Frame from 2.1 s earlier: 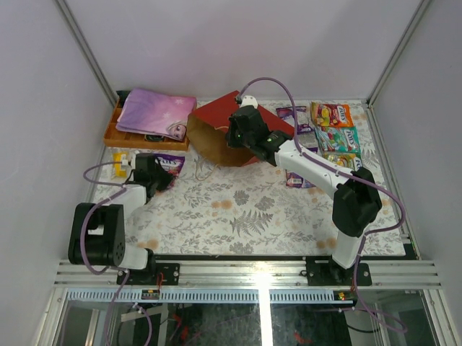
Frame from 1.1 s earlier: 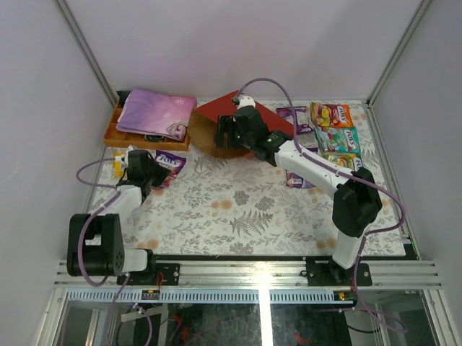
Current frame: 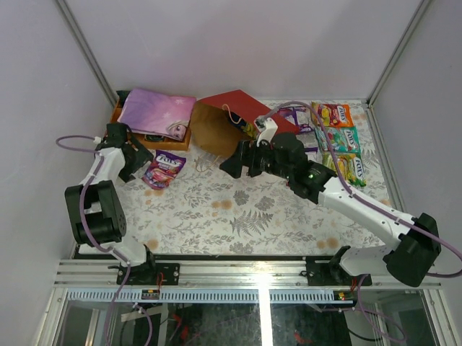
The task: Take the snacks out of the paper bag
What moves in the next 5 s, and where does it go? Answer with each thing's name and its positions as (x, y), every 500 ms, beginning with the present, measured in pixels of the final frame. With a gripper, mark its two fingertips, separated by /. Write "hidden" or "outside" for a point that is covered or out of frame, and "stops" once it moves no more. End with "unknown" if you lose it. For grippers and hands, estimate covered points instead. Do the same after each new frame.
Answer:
red paper bag: (240, 125) (240, 125) (240, 125) (240, 125) (241, 125) (243, 121) (248, 115) (257, 108) (265, 100) stops
purple and pink Fox's candy packet: (164, 169) (164, 169) (164, 170) (164, 171) (164, 171) (163, 171) (167, 177) (175, 186) (182, 196) stops
green and yellow Fox's candy packet: (253, 132) (253, 132) (253, 132) (253, 132) (253, 130) (254, 126) (257, 122) (263, 118) (269, 114) stops
blue Doritos bag: (241, 121) (241, 121) (241, 121) (241, 121) (243, 120) (247, 117) (250, 115) (254, 112) (258, 109) stops
robot's left gripper: (135, 176)/(149, 161) (137, 186)/(147, 177) (146, 182)/(146, 182) (167, 201)/(167, 201) (157, 186)/(160, 184) (149, 168)/(154, 165) (157, 174)/(162, 172) (168, 177)/(174, 175) (179, 178)/(184, 176) (197, 190)/(202, 189) (197, 194)/(202, 194)
robot's right gripper: (220, 166)/(237, 161) (214, 188)/(226, 183) (215, 190)/(226, 185) (205, 203)/(214, 202) (190, 198)/(199, 200) (177, 181)/(188, 185) (177, 180)/(178, 181) (188, 183)/(188, 183) (192, 204)/(213, 200) (208, 216)/(227, 216) (191, 212)/(202, 213)

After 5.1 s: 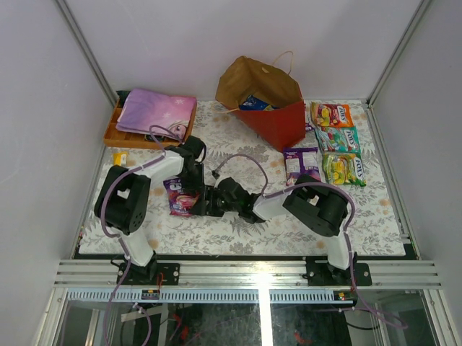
purple and pink Fox's candy packet: (183, 196) (183, 197) (195, 205) (203, 207) (195, 207) (194, 208) (195, 208) (220, 206) (218, 192) (198, 181) (148, 176)
robot's left gripper: (196, 194)/(201, 194) (194, 194)/(198, 194) (198, 196)/(202, 196) (201, 197)/(205, 197) (193, 194)/(196, 194) (192, 195)/(196, 195) (192, 195)/(195, 195) (200, 193)/(203, 193) (185, 194)/(188, 194) (169, 153)/(173, 151) (167, 161)/(171, 159)
robot's right gripper: (189, 212)/(200, 213) (194, 209)/(194, 209) (216, 201)/(216, 201) (234, 195)/(235, 194) (231, 193)/(240, 189) (204, 200)/(214, 199) (208, 201)/(208, 201) (234, 193)/(234, 193) (244, 183)/(244, 183) (209, 168)/(209, 168) (185, 169)/(201, 172)

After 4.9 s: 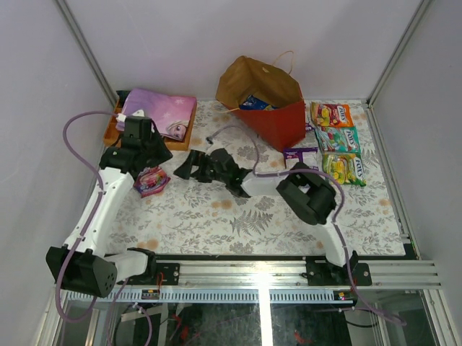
red paper bag: (266, 99) (266, 99) (266, 99) (266, 99) (266, 99) (266, 99) (266, 99) (266, 99) (258, 107) (245, 120) (238, 134)
blue Doritos bag: (258, 109) (258, 109) (258, 109) (258, 109) hidden hidden (258, 109) (258, 109) (252, 113) (241, 120) (234, 124)
robot's left gripper: (166, 157)/(171, 154) (175, 172)/(181, 169) (177, 175)/(194, 168) (176, 173)/(197, 166) (224, 161)/(236, 167) (245, 155)/(252, 172) (211, 122)/(232, 119) (179, 118)/(195, 105) (176, 121)/(192, 107) (174, 124)/(190, 110) (167, 139)/(188, 126)
robot's right gripper: (175, 171)/(191, 173) (239, 163)/(259, 163) (259, 154)/(284, 152) (245, 136)/(271, 130) (235, 117)/(259, 110) (243, 124)/(266, 118) (241, 123)/(261, 118) (231, 90)/(253, 79) (228, 127)/(242, 114) (230, 140)/(230, 139) (230, 187)/(230, 185)

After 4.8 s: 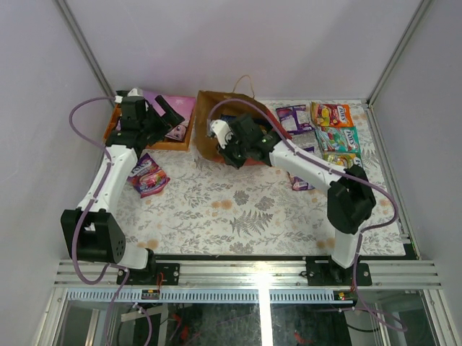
red paper bag: (238, 128) (238, 143) (238, 158) (240, 172) (248, 160) (253, 149) (257, 147) (257, 148) (256, 147) (252, 140) (248, 133)
green and yellow Fox's candy packet: hidden hidden hidden (244, 173) (248, 167) (253, 160) hidden hidden hidden hidden (258, 164)
robot's left gripper: (166, 132)/(183, 118) (163, 139)/(185, 127) (160, 138)/(183, 128) (185, 133)/(208, 132) (206, 139)/(230, 144) (197, 140)/(223, 143) (190, 159)/(216, 160) (198, 164)/(220, 156) (199, 154)/(219, 143) (196, 123)/(215, 111) (195, 128)/(214, 117)
robot's right gripper: (226, 163)/(226, 163) (238, 215)/(246, 204) (244, 220)/(257, 206) (245, 208)/(261, 195) (237, 175)/(252, 170) (228, 145)/(241, 145) (254, 159)/(268, 169) (254, 158)/(263, 171) (250, 157)/(251, 160) (244, 150)/(244, 150) (261, 165)/(261, 165)

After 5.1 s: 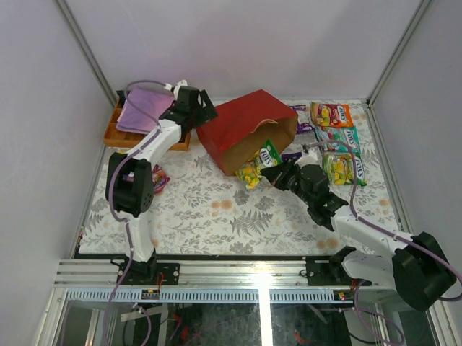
red paper bag: (247, 130) (246, 131) (246, 131) (245, 131) (245, 131) (245, 131) (245, 131) (245, 131) (246, 129) (248, 129) (249, 151)
green and yellow Fox's candy packet: (258, 164) (220, 186) (182, 207) (159, 219) (155, 222) stops
robot's left gripper: (192, 123)/(212, 112) (171, 122)/(189, 109) (154, 118)/(173, 103) (158, 125)/(176, 111) (176, 118)/(191, 111) (222, 141)/(226, 157) (220, 124)/(231, 132) (211, 123)/(226, 127) (198, 122)/(214, 122) (195, 124)/(212, 123) (193, 127)/(210, 124)
robot's right gripper: (262, 170)/(262, 170) (216, 218)/(216, 218) (183, 214)/(183, 214) (166, 218)/(168, 216) (177, 222)/(194, 208) (229, 197)/(247, 192) (248, 155)/(257, 164) (234, 129)/(241, 142) (230, 125)/(235, 138) (231, 132)/(231, 132) (244, 140)/(244, 140)

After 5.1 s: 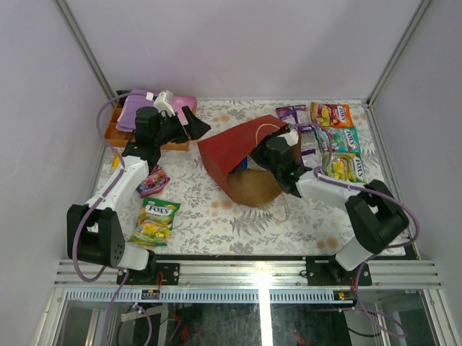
red paper bag: (248, 159) (244, 157) (218, 130) (224, 116) (227, 126) stops
blue Doritos bag: (241, 160) (247, 157) (226, 119) (241, 92) (245, 110) (247, 169) (233, 198) (211, 221) (211, 223) (211, 220) (212, 216)
robot's left gripper: (192, 129)/(210, 125) (191, 125)/(208, 119) (183, 125)/(202, 118) (180, 124)/(200, 117) (177, 125)/(197, 117) (171, 124)/(191, 115) (171, 124)/(191, 115) (172, 128)/(192, 120) stops
robot's right gripper: (247, 142)/(247, 142) (248, 137)/(248, 137) (221, 87)/(221, 87) (234, 69)/(234, 69) (266, 67)/(266, 67) (251, 156)/(251, 156) (224, 182)/(224, 182) (207, 207)/(221, 202) (210, 200)/(226, 188) (212, 224)/(219, 215) (225, 203)/(225, 203)

